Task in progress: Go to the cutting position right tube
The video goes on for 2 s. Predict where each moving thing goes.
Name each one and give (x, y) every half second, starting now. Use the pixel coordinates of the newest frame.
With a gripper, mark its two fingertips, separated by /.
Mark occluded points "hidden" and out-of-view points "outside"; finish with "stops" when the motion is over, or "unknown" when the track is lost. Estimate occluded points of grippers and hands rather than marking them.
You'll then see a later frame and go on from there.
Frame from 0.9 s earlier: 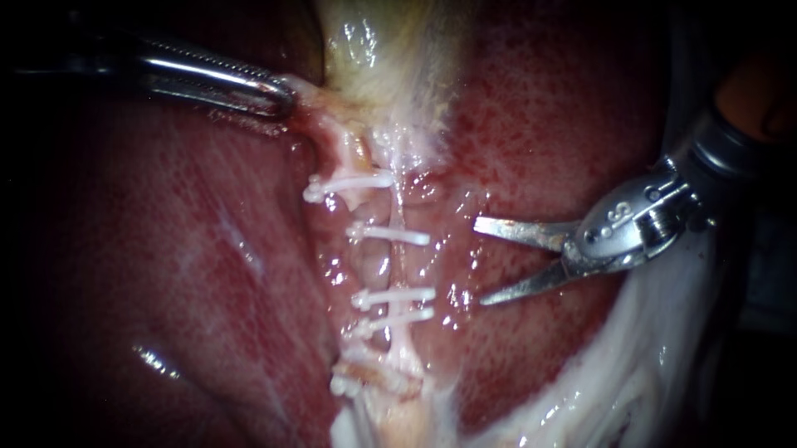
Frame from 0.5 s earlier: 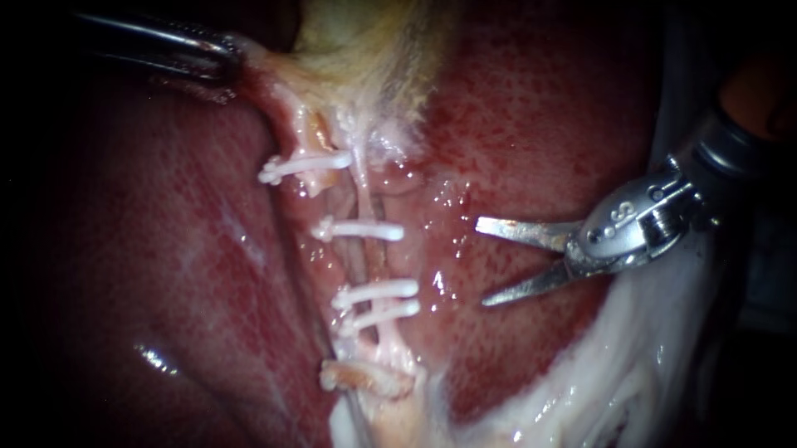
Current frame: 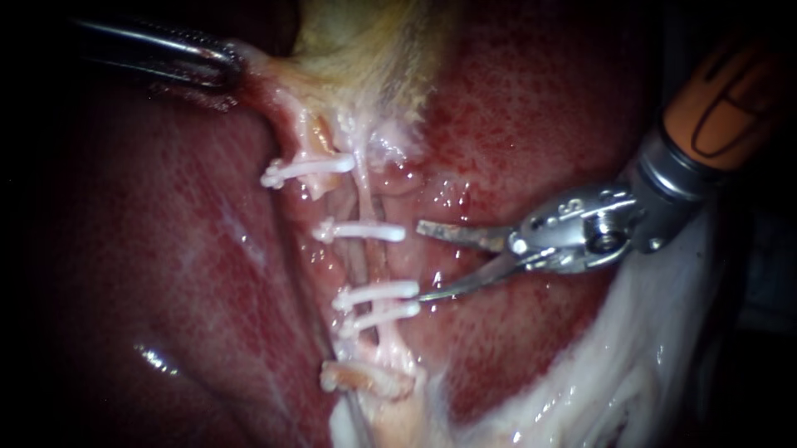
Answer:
thin pink tube with white clips: (377, 253) (377, 253) (373, 256) (367, 258) (361, 263)
right gripper: (418, 227)/(417, 299) (375, 247)/(377, 308) (343, 254)/(352, 312) (316, 252)/(331, 309) (294, 263)/(315, 319)

